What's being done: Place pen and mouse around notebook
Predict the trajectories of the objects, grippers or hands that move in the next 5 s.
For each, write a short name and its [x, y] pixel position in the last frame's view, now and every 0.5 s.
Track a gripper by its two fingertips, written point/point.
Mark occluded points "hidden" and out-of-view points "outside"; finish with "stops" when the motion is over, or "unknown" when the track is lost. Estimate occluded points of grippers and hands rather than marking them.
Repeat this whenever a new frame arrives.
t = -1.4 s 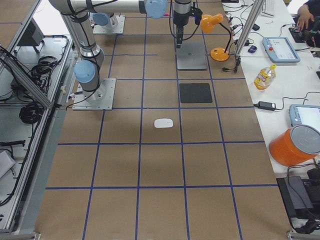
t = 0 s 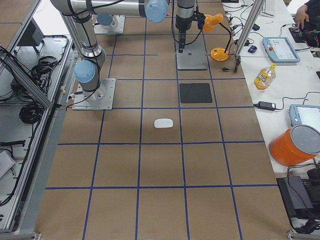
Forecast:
white computer mouse: [163, 123] [163, 123] [163, 123] [163, 123] [163, 123] [163, 123] [163, 123] [163, 123] [178, 108] [190, 96] [192, 94]
pink pen: [162, 15] hidden hidden [162, 15] [162, 15] [162, 15] [162, 15] [162, 15] [162, 13] [161, 15] [160, 25]
robot's left gripper: outside outside [167, 1]/[169, 6] [163, 6]/[166, 12] [161, 9]/[164, 15] [161, 10]/[164, 16] [161, 12]/[163, 17] [162, 14]/[163, 16] [162, 14]/[163, 15] [162, 11]/[163, 12] [162, 17]/[163, 18]
robot's right gripper: [181, 41]/[181, 52] [181, 62]/[180, 74] [178, 96]/[177, 110] [164, 112]/[162, 124] [161, 115]/[160, 127] [163, 117]/[162, 129] [164, 119]/[163, 129] [164, 119]/[164, 127] [176, 106]/[177, 114] [192, 92]/[193, 99] [196, 90]/[197, 97]

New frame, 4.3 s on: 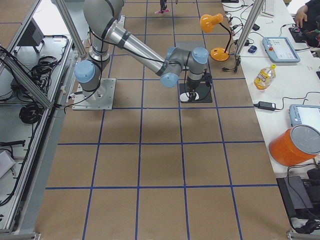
white computer mouse: [190, 97] [192, 94] [194, 92] stops
pink pen: [162, 11] [160, 22] [159, 33] [158, 41] hidden hidden [160, 55] stops
robot's left gripper: [162, 12]/[163, 13] [162, 14]/[163, 15] [160, 27]/[162, 28] [159, 42]/[161, 42] [157, 50]/[159, 51] [158, 54]/[160, 54] [159, 55]/[162, 55] [159, 48]/[170, 49] [164, 27]/[174, 30] [164, 1]/[170, 6] outside
robot's right gripper: [189, 94]/[190, 102] [195, 90]/[197, 97] [196, 89]/[197, 95] [196, 88]/[196, 95] [196, 82]/[197, 93] [189, 64]/[189, 75] [177, 47]/[177, 58] [178, 36]/[177, 47] [181, 31]/[180, 41] stops

